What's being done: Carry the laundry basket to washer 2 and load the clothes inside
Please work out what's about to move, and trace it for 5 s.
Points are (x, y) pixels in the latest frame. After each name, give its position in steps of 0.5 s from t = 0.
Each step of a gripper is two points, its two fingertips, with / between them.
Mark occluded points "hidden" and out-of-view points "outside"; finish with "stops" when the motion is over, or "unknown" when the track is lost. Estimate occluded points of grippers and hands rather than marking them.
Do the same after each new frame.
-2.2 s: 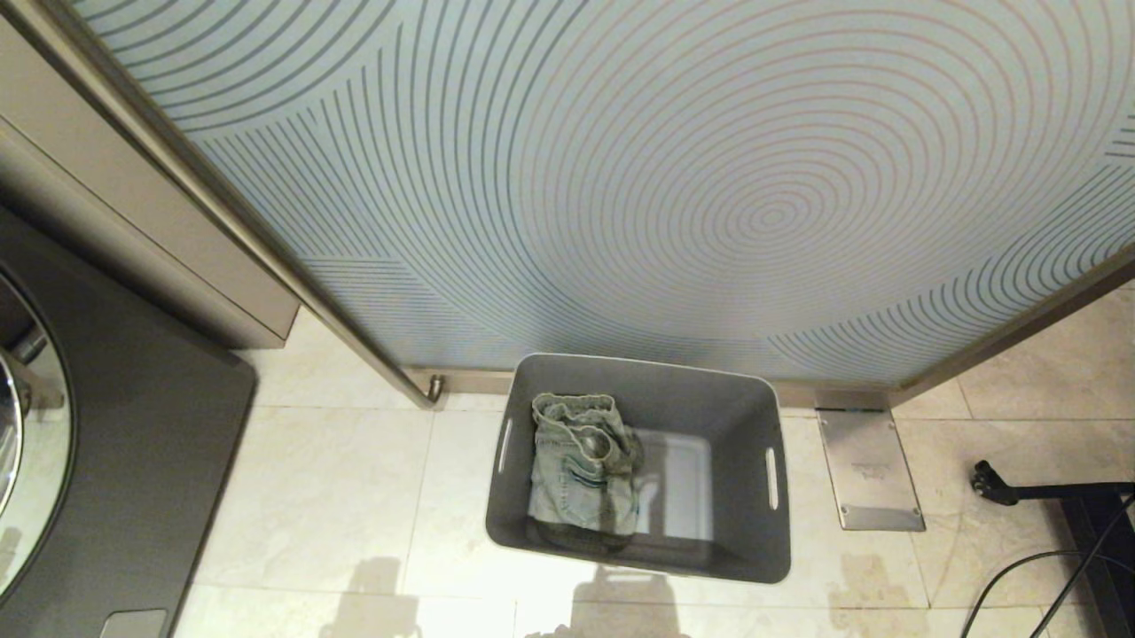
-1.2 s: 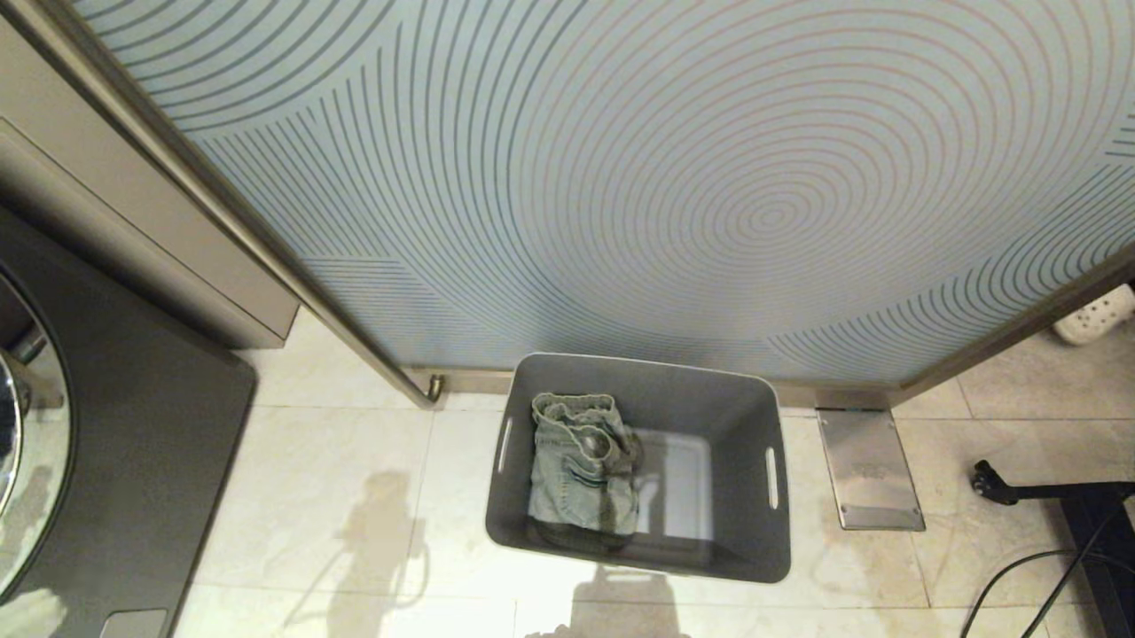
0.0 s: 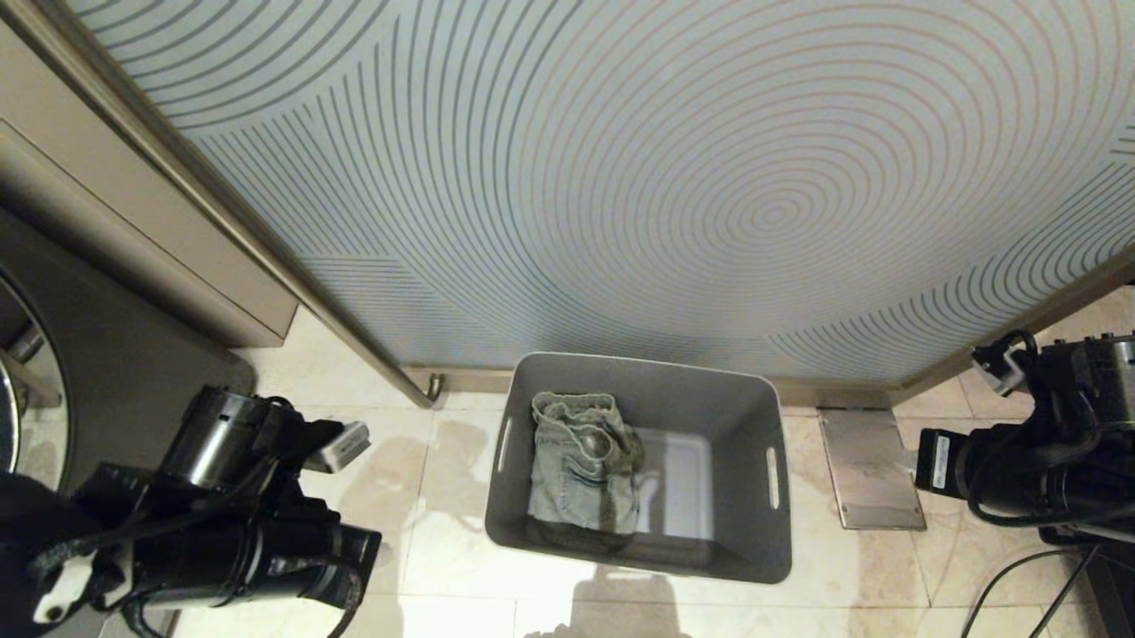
robot's left gripper: (383, 550)/(386, 551) (431, 529)/(434, 529) (472, 519)/(481, 520) (478, 496)/(527, 501) (487, 476)/(550, 481) (483, 469)/(547, 474) (479, 466)/(545, 470) (496, 448)/(559, 452) (477, 450)/(541, 459) (484, 444)/(546, 452) (495, 433)/(552, 445)
robot's right gripper: (901, 454)/(904, 455) (893, 461)/(896, 461) (892, 462)/(896, 463) (893, 463)/(896, 463) (893, 463)/(896, 463) (893, 463)/(896, 464) (890, 465)/(893, 466) (890, 465)/(893, 466) (887, 468)/(890, 469) (881, 466)/(884, 466) (876, 465)/(879, 465)

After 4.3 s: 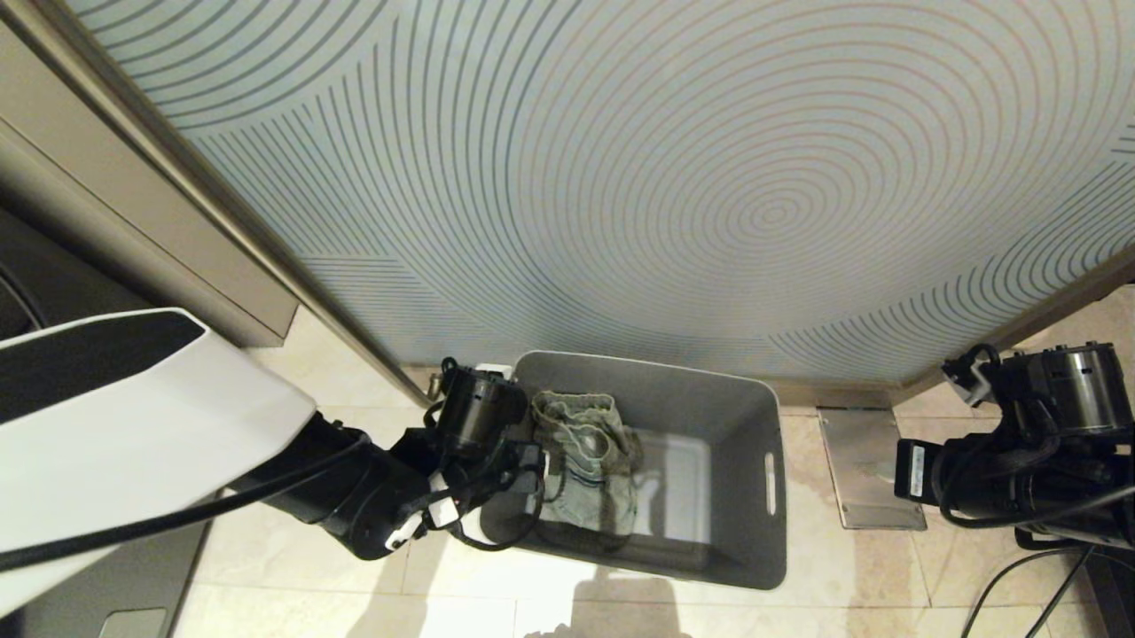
robot's right gripper: (883, 466)/(886, 467) (877, 464)/(880, 465) (864, 450)/(867, 451) (833, 441)/(872, 450) (804, 437)/(863, 450) (770, 451)/(834, 463) (750, 469)/(813, 480) (745, 480)/(808, 491) stops

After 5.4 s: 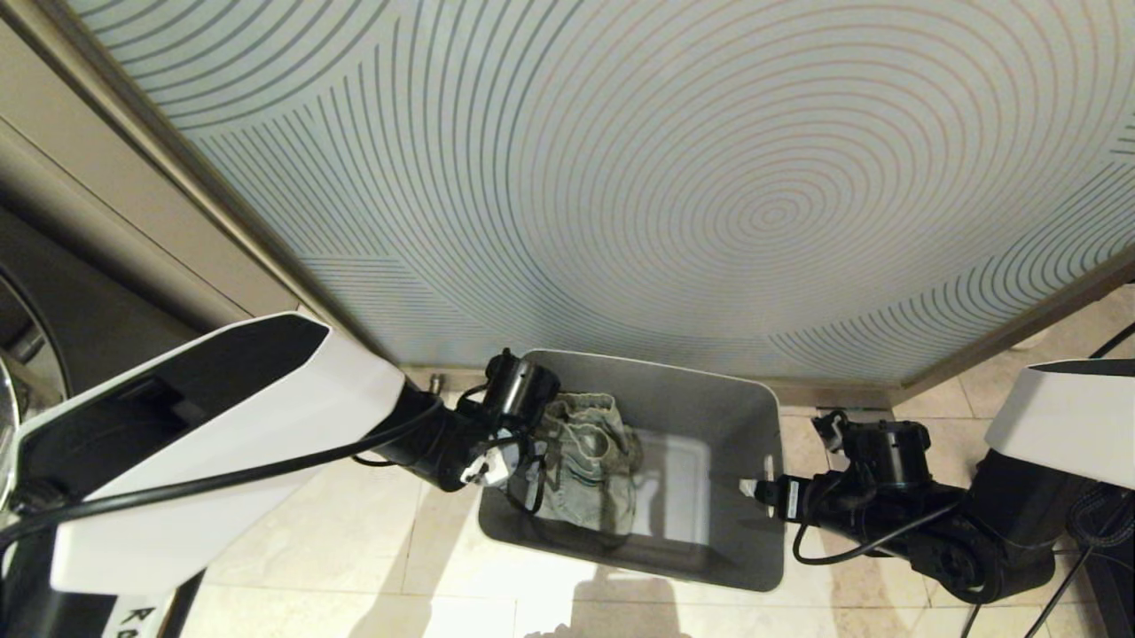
gray laundry basket: (637, 470) (637, 470) (637, 470) (636, 470) (636, 472) (635, 473) (640, 474) (647, 476) (652, 481) stops
green denim garment: (584, 464) (584, 464) (584, 464) (584, 465) (584, 466) (584, 467) (588, 470) (594, 472) (597, 476) (600, 483) (599, 485)
robot's left gripper: (476, 428)/(530, 452) (477, 441)/(530, 464) (478, 447)/(531, 468) (491, 453)/(518, 464) (498, 458)/(509, 463) (497, 460)/(508, 465) (497, 461)/(508, 465) (496, 463)/(508, 467) (496, 461)/(507, 466) (493, 465)/(505, 470) (487, 465)/(499, 469)
robot's right gripper: (744, 483)/(807, 493) (744, 486)/(808, 496) (743, 490)/(807, 501) (744, 493)/(807, 504) (743, 497)/(807, 507) (742, 495)/(806, 505) (758, 502)/(794, 508) (776, 513)/(788, 515) (788, 527)/(795, 528) (798, 527)/(805, 528) (800, 527)/(807, 528)

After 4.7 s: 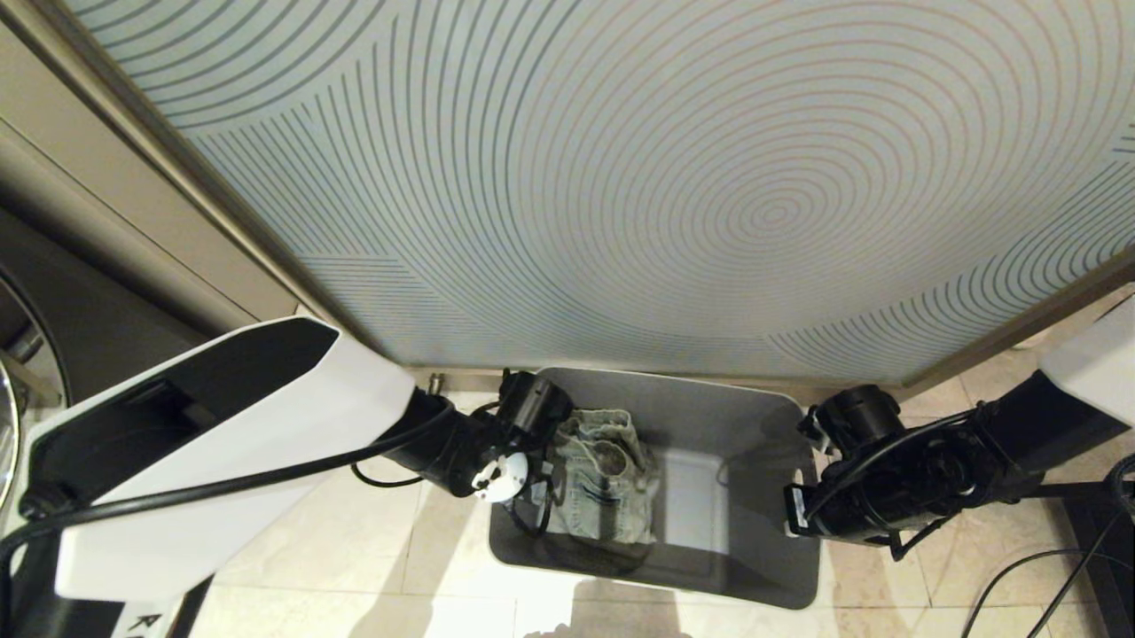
gray laundry basket: (658, 487) (657, 487) (657, 487) (656, 488) (655, 489) (655, 491) (656, 493) (658, 498) (660, 504) (662, 515) (664, 524)
green denim garment: (601, 486) (599, 485) (596, 484) (594, 484) (592, 486) (591, 488) (591, 496) (594, 504) (594, 510) (592, 518) (591, 528)

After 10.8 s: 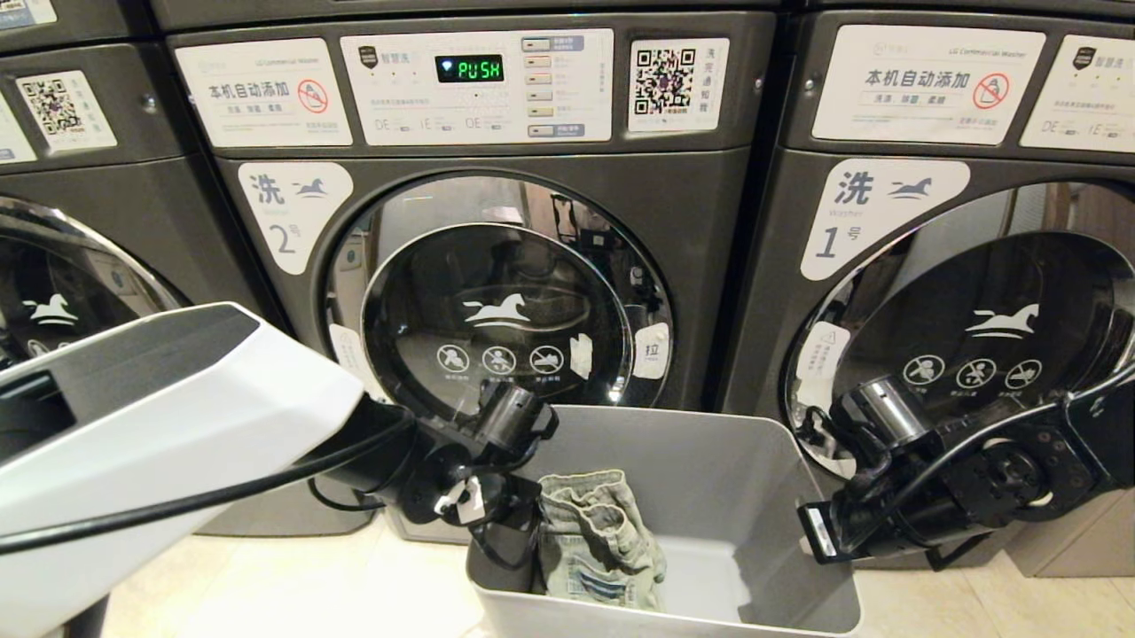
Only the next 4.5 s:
gray laundry basket: (667, 548) (667, 549) (665, 547) (662, 544) (661, 540) (656, 538) (653, 534) (653, 529) (649, 520) (649, 517)
green denim garment: (599, 549) (599, 549) (599, 547) (601, 544) (604, 540) (601, 538) (599, 536) (601, 534) (604, 529) (604, 523)
robot's left gripper: (481, 487)/(494, 491) (481, 490)/(494, 494) (484, 488)/(497, 492) (488, 487)/(500, 491) (493, 483)/(505, 487) (492, 484)/(503, 487) (490, 482)/(502, 485) (494, 482)/(505, 484) (503, 474)/(508, 475) (503, 479)/(508, 480)
robot's right gripper: (810, 537)/(817, 537) (810, 537)/(816, 536) (806, 534)/(813, 533) (798, 534)/(805, 533) (792, 531)/(799, 530) (790, 531)/(796, 530) (783, 531)/(789, 530) (779, 529)/(786, 528) stops

